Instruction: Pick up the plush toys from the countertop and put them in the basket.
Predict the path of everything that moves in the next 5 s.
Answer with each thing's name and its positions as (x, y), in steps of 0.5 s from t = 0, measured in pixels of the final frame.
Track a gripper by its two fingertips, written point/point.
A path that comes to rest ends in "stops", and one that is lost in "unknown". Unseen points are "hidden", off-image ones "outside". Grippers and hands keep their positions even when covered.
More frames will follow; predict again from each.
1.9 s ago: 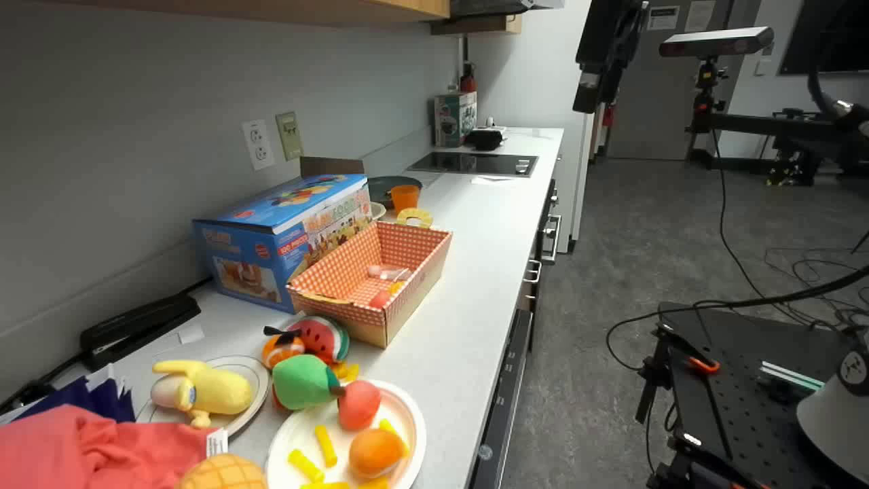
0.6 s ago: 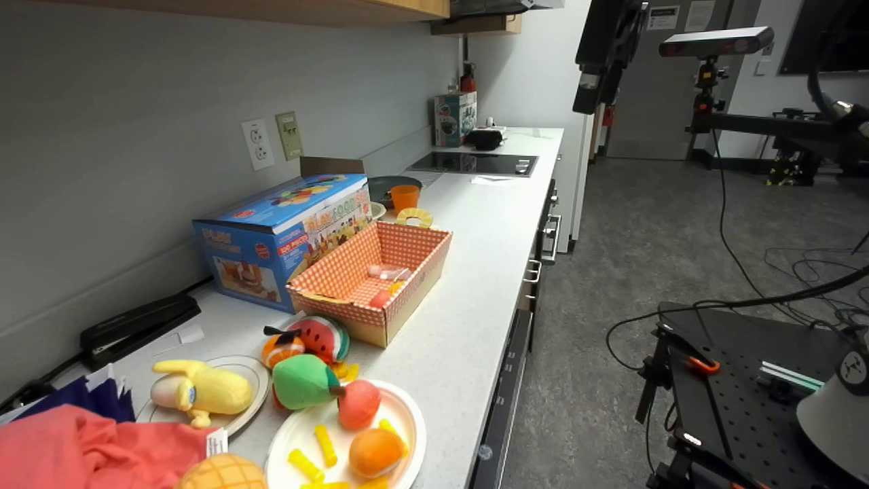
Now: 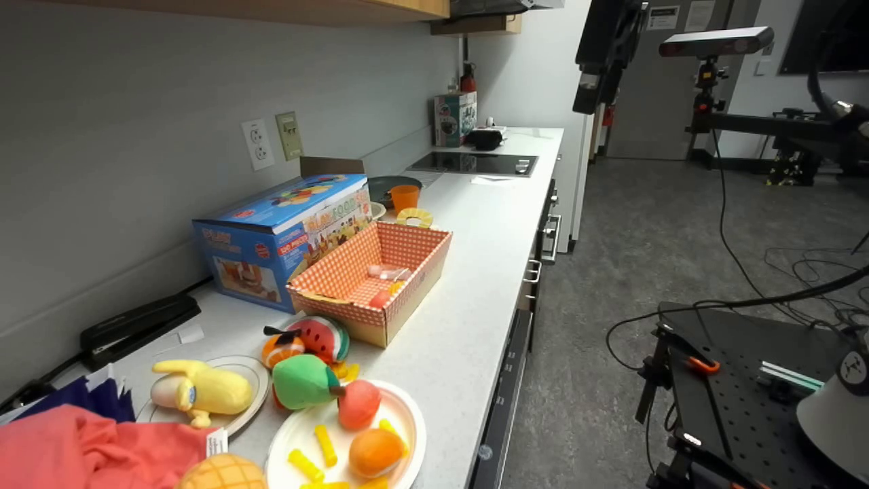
green plush pear: (306, 382) (306, 382) (306, 382) (306, 382) (306, 382) (306, 382) (306, 382) (306, 382) (306, 381) (306, 379) (297, 354)
gripper: (602, 100)/(582, 111) (584, 83)/(565, 95) (538, 54)/(511, 63) (503, 74)/(479, 88) (374, 195)/(344, 234) (351, 211)/(317, 251) (345, 256)/(318, 300) (309, 322)/(287, 373) (308, 342)/(287, 392) (304, 352)/(289, 388) (285, 356)/(279, 367)

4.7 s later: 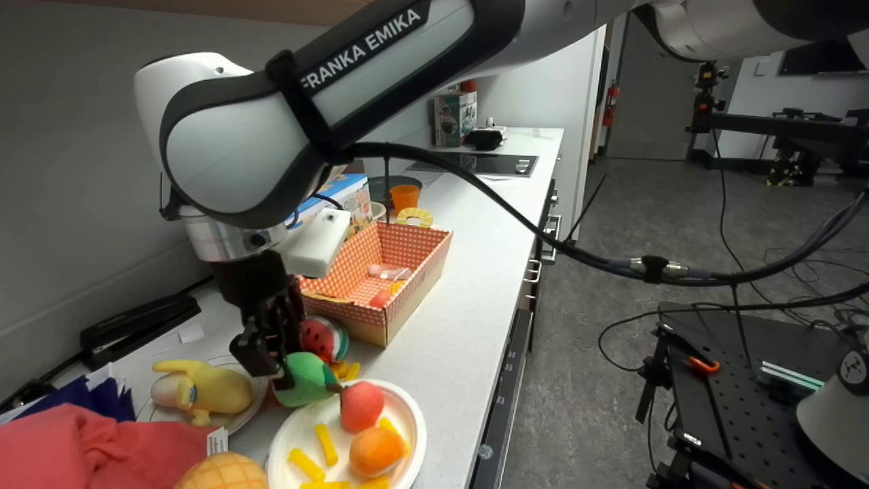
green plush pear: (306, 379) (292, 341) (287, 305) (329, 279) (371, 254) (400, 240) (391, 238) (386, 254) stops
red checkered basket: (372, 281) (372, 281) (374, 280) (385, 270) (397, 261) (403, 255) stops
gripper: (299, 356)/(287, 382) (278, 346)/(273, 354) (280, 291)/(276, 297) (322, 253)/(317, 258) (360, 243)/(357, 247) (402, 232)/(399, 236) (389, 229)/(383, 233) (391, 229)/(366, 245) (370, 218)/(334, 245) (356, 279)/(322, 312) (383, 334)/(359, 375)

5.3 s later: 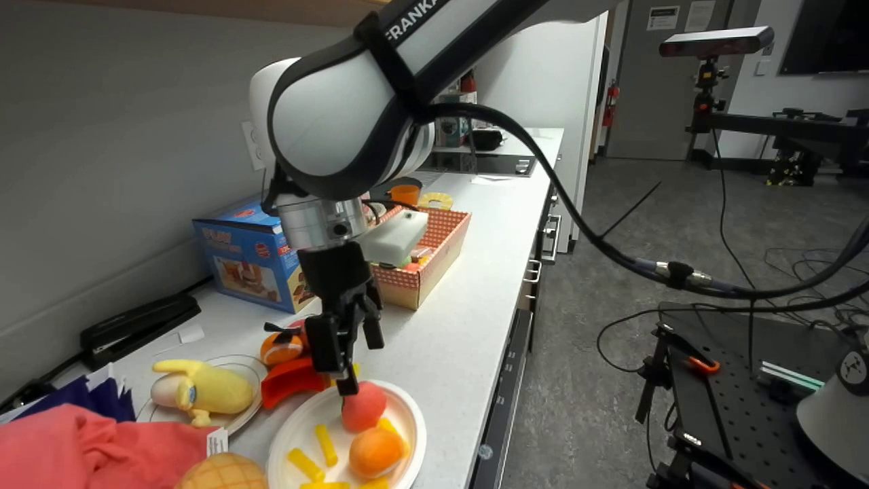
plush watermelon slice: (315, 338) (315, 338) (315, 338) hidden hidden (318, 340) (318, 340) (318, 340) (316, 341) (314, 342) (342, 287)
gripper: (376, 346)/(352, 388) (364, 357)/(339, 401) (359, 372)/(340, 412) (353, 387)/(346, 400) (344, 374)/(339, 381) (338, 320)/(314, 348) (353, 309)/(323, 344) (336, 316)/(311, 341) (337, 325)/(310, 354) (326, 336)/(314, 348) (327, 285)/(323, 288)

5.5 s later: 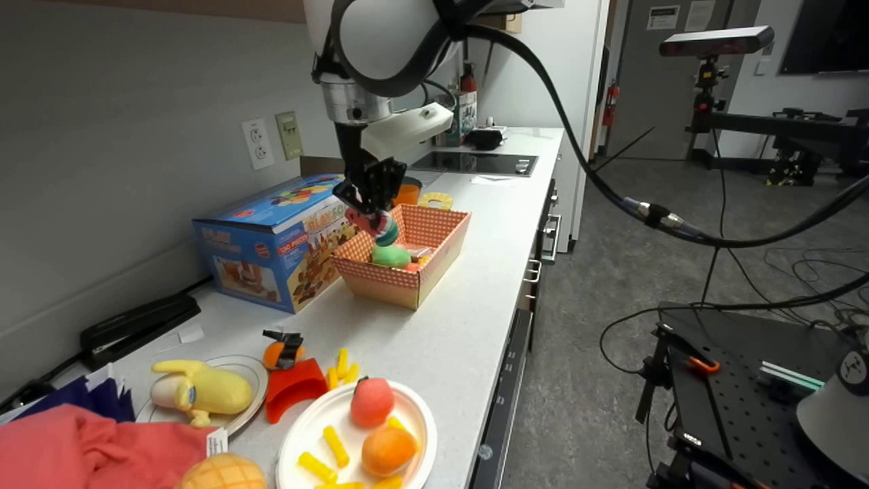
plush watermelon slice: (373, 224) (407, 243) (418, 250) hidden hidden hidden hidden (418, 250) stops
red plush fruit: (371, 402) (371, 402) (371, 402) (371, 402) (371, 402) (371, 402) (371, 402) (371, 402) (371, 399) (351, 345) (353, 260)
gripper: (381, 225)/(378, 227) (426, 224)/(409, 235) (419, 211)/(382, 236) (384, 245)/(344, 281) (369, 329)/(341, 384) (384, 362)/(367, 415) (374, 359)/(350, 406) (378, 366)/(351, 412) (372, 383)/(361, 402) (351, 353)/(347, 358) (345, 244)/(340, 247)

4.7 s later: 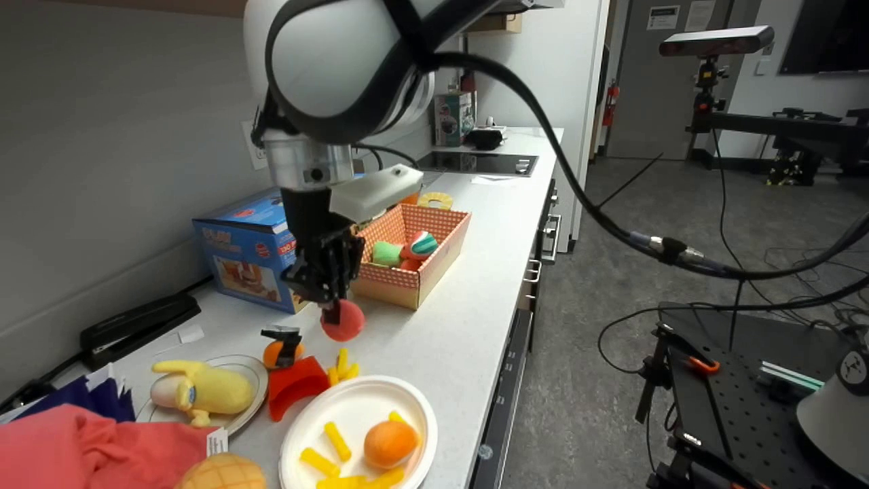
red plush fruit: (342, 321) (359, 236) (395, 235) (391, 260) (390, 269) (390, 269) hidden hidden (390, 269) hidden hidden
gripper: (341, 315)/(336, 319) (360, 231)/(355, 233) (396, 227)/(385, 232) (394, 211)/(359, 228) (352, 247)/(308, 277) (334, 308)/(299, 351) (393, 351)/(389, 394) (429, 367)/(446, 408) (395, 376)/(411, 424) (382, 400)/(399, 453) (371, 413)/(385, 465)

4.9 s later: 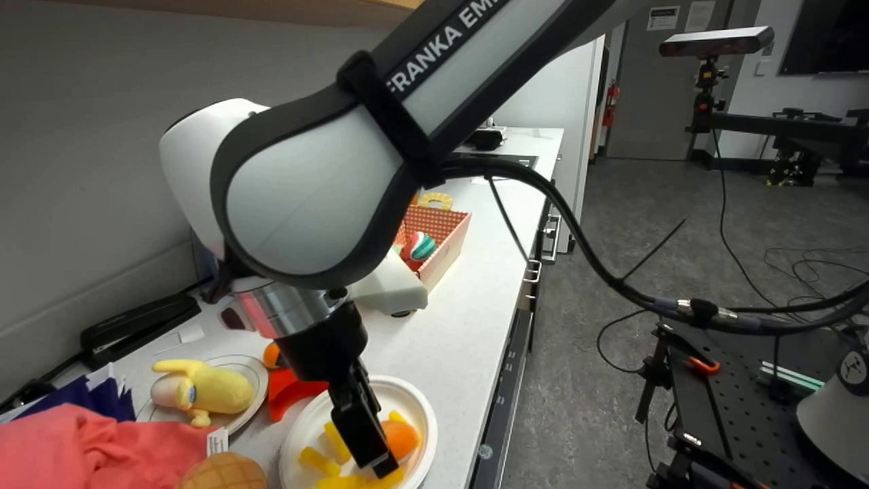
plush orange: (391, 441) (398, 433) (405, 427) (406, 438) (406, 439) (407, 438) (409, 436) (399, 423) (385, 366) (383, 262) (394, 222)
gripper: (373, 410)/(388, 463) (369, 425)/(378, 466) (368, 433)/(369, 440) (356, 408)/(356, 418) (372, 391)/(374, 433) (394, 387)/(401, 440) (406, 406)/(415, 454) (409, 425)/(413, 444) (371, 355)/(370, 365) (379, 251)/(373, 256) (399, 220)/(391, 224)

